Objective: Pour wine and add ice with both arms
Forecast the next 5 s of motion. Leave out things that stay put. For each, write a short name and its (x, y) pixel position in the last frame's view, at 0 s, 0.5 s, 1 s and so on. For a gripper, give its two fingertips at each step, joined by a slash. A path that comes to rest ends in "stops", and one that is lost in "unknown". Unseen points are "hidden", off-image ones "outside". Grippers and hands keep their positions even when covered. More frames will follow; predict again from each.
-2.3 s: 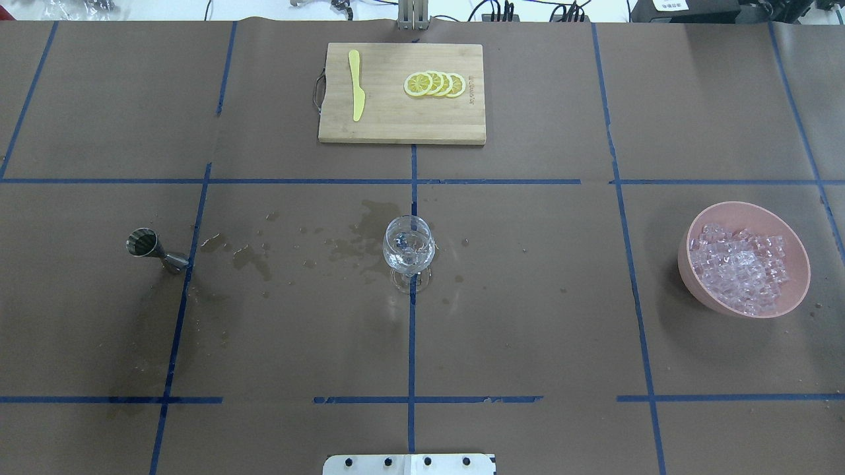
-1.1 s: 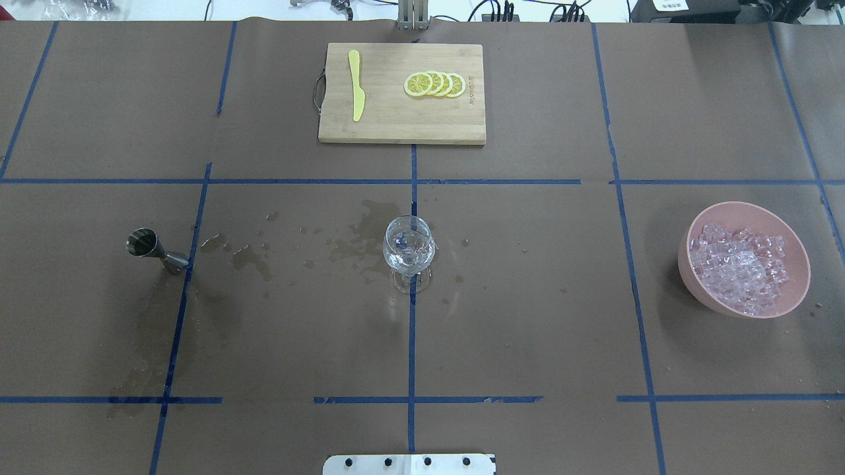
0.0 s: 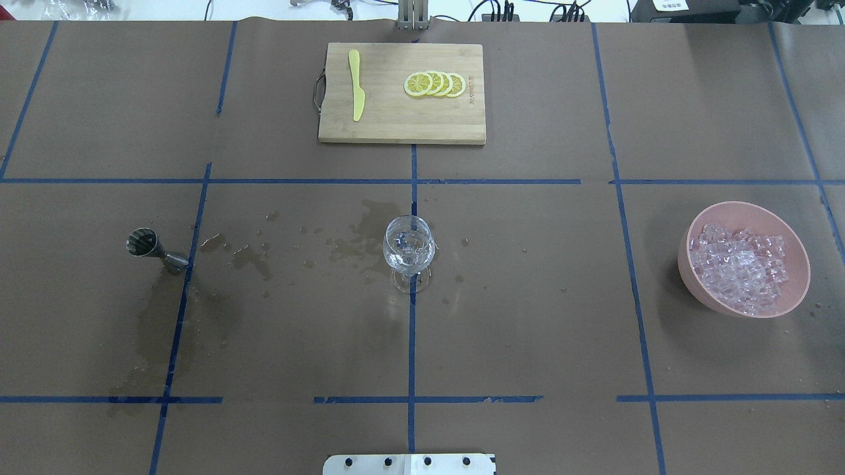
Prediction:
robot's left gripper: outside outside/(17, 174) (21, 234)/(72, 234) (83, 281)/(134, 276) (87, 299)/(142, 292) (105, 295)/(161, 288) (128, 287)/(182, 281) (134, 284)/(187, 278) (142, 274)/(192, 267) (134, 258)/(184, 250) (148, 255)/(194, 248)
robot's right gripper: outside outside outside outside outside outside outside (832, 190)/outside (826, 194)/outside stops

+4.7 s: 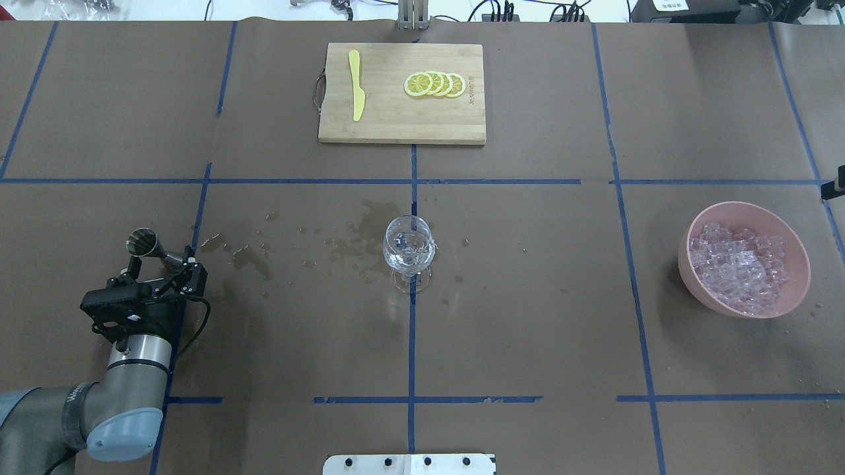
steel jigger: (157, 251) (157, 251) (157, 251) (156, 251) (154, 245) (151, 227) (147, 200) (140, 182) (154, 166) (194, 152) (231, 155)
robot's left gripper: (140, 257)/(189, 250) (148, 253)/(193, 246) (149, 248)/(186, 242) (149, 245)/(178, 240) (158, 240)/(169, 238) (157, 221)/(169, 219) (158, 191)/(170, 190) (153, 174)/(165, 173) (160, 156)/(173, 156) (205, 140)/(219, 141) (238, 147)/(252, 149)

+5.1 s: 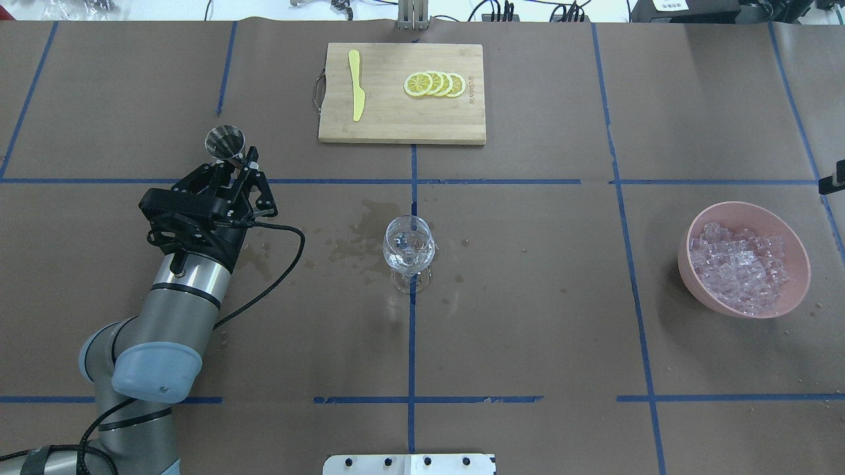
steel jigger: (238, 157) (255, 162) (277, 175) (311, 190) (339, 198) (346, 205) (352, 212) stops
robot's left gripper: (241, 148)/(255, 150) (254, 151)/(268, 155) (274, 165)/(288, 170) (315, 182)/(329, 187) (337, 185)/(350, 191) (346, 198)/(360, 204) (348, 203)/(360, 210) (349, 200)/(360, 208) (347, 194)/(356, 203) stops
robot's right gripper: (822, 189)/outside (801, 198)/outside (781, 207)/(838, 215) stops

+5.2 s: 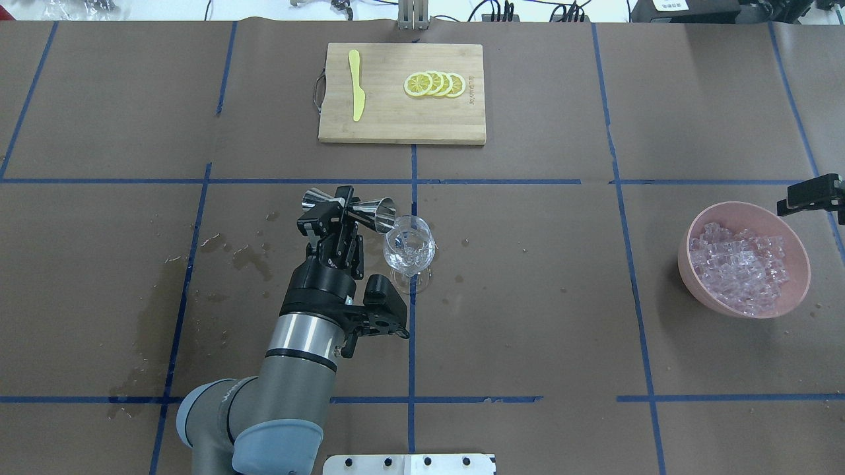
steel jigger: (351, 208) (349, 204) (349, 200) (350, 196) (350, 194) (344, 186) (339, 179) (316, 161) (290, 144) (267, 144) (244, 156)
robot's left gripper: (347, 188)/(353, 197) (347, 181)/(351, 190) (349, 175)/(351, 184) (349, 173)/(350, 183) (346, 171)/(350, 181) (342, 173)/(353, 181) (336, 161)/(349, 168) (313, 146)/(328, 152) (286, 127)/(300, 133) (272, 135)/(287, 140) (259, 150)/(273, 155)

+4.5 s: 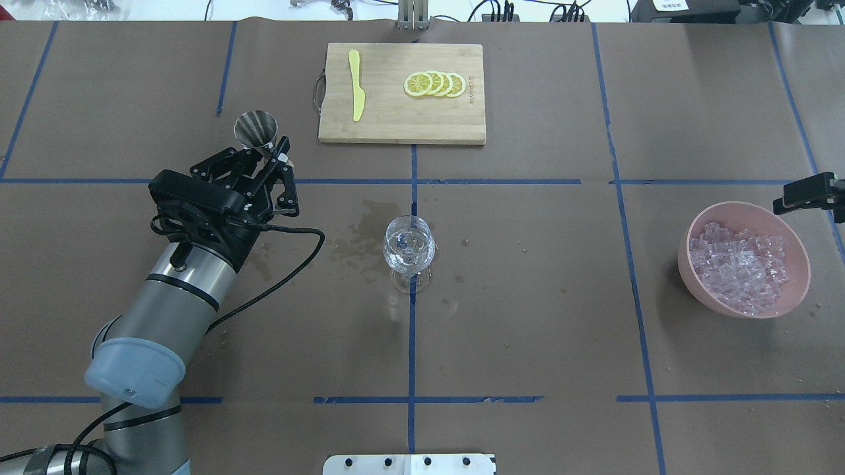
steel jigger: (265, 144) (243, 157) (205, 147) (167, 130) (152, 121) (148, 115) (137, 116) (125, 121) (119, 123) (115, 124) (111, 124)
robot's left gripper: (273, 136)/(287, 140) (257, 152)/(271, 156) (208, 139)/(222, 143) (168, 123)/(182, 127) (156, 112)/(171, 116) (155, 107)/(170, 111) (145, 109)/(160, 113) (133, 115)/(148, 119) (121, 120)/(136, 124) stops
robot's right gripper: (777, 209)/(833, 216) (777, 209)/(833, 217) (769, 217)/(825, 223) (748, 227)/(804, 230) (735, 237)/(787, 236) (729, 249)/(780, 248) (723, 260)/(771, 258) (724, 263)/(765, 261) (727, 265)/(762, 263) (729, 265)/(759, 264) (736, 264)/(747, 264)

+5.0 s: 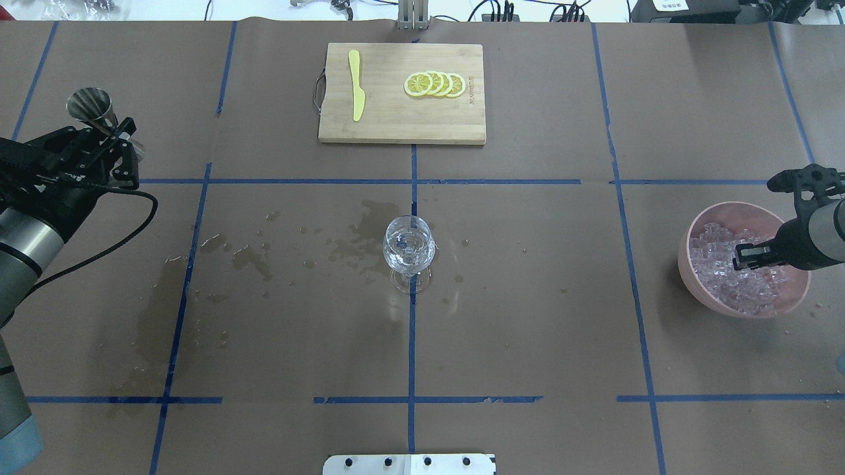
steel jigger: (111, 124) (111, 126) (109, 131) (99, 143) (98, 163) (115, 198) (127, 235) (132, 255) (140, 264) (147, 268) (154, 270)
clear ice cube: (735, 264) (739, 252) (743, 239) (732, 224) (719, 210) (704, 198) (696, 190) (679, 175) (670, 167) (664, 162) (661, 161)
robot's left gripper: (119, 118)/(133, 122) (119, 119)/(133, 123) (114, 125)/(129, 129) (98, 133)/(112, 136) (104, 158)/(118, 159) (124, 195)/(137, 195) (135, 227)/(147, 227) (140, 245)/(152, 246) (147, 255)/(159, 256) (153, 256)/(167, 258) (152, 257)/(170, 259)
robot's right gripper: (736, 264)/(747, 264) (735, 257)/(746, 256) (743, 241)/(754, 240) (739, 228)/(750, 228) (716, 211)/(726, 212) (702, 200)/(713, 202) (694, 193)/(705, 195) (677, 177)/(687, 179) (668, 169)/(678, 173) (661, 165)/(671, 168) (659, 164)/(669, 167)

